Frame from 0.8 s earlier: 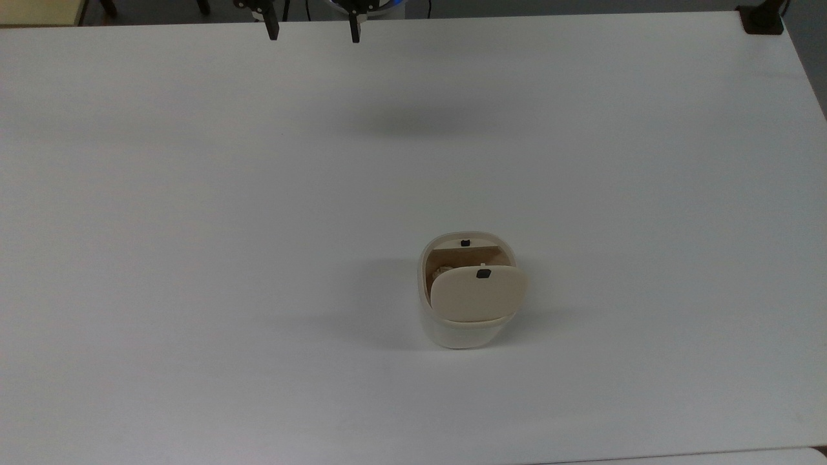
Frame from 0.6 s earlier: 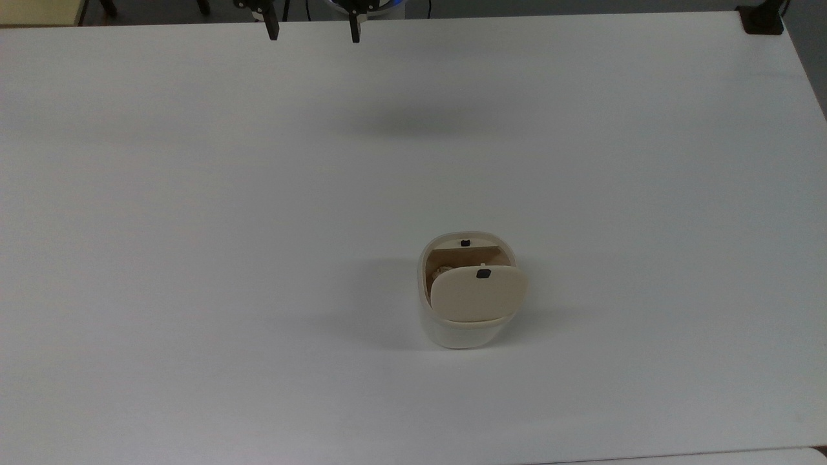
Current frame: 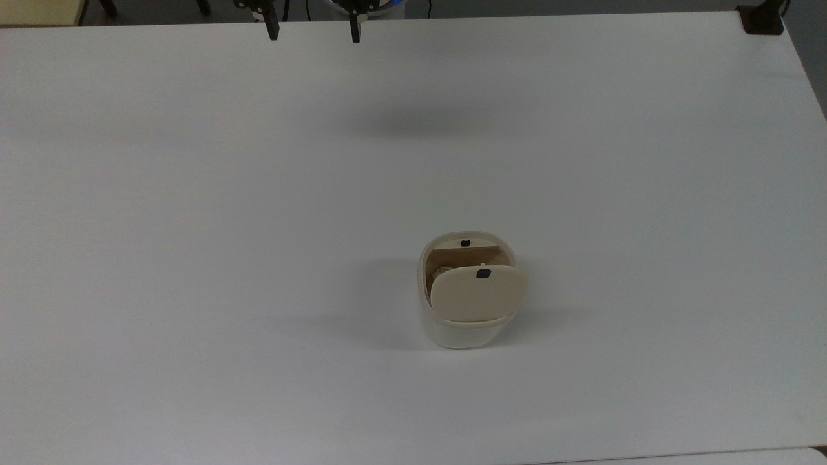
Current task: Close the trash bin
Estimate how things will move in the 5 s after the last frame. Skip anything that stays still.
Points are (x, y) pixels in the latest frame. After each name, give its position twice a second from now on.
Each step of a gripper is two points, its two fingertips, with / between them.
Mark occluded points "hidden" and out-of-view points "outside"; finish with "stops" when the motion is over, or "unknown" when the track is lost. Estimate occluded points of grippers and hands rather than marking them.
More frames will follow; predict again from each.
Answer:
gripper: (280, 37)/(354, 40) (287, 43)/(360, 45) (310, 62)/(382, 63) (372, 129)/(426, 141) (442, 201)/(443, 201) (464, 247)/(464, 248) (479, 269)/(480, 269) (489, 282)/(489, 283) (490, 286)/(490, 286) (480, 288)/(480, 289) (470, 271)/(470, 272)

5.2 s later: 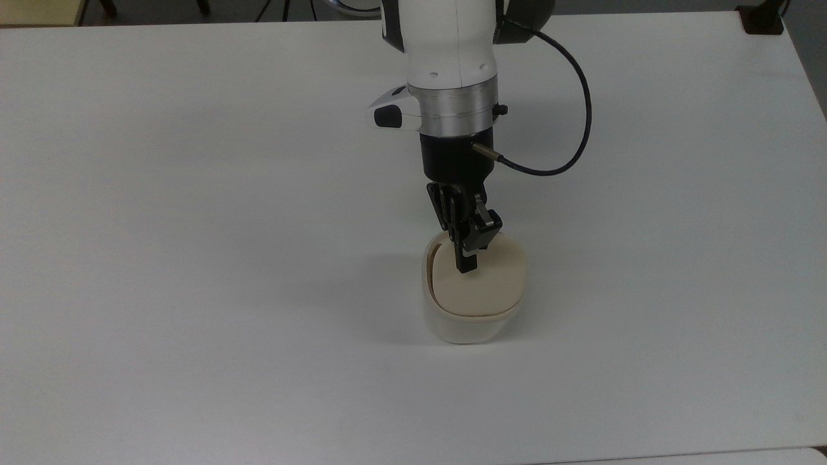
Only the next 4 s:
gripper: (468, 267)/(468, 268) (484, 250)/(484, 251) (483, 247)/(484, 247) (471, 243)/(472, 244) (471, 243)/(471, 243) (449, 199)/(450, 200) (369, 52)/(402, 71) outside/(361, 7) (269, 4)/(344, 9)

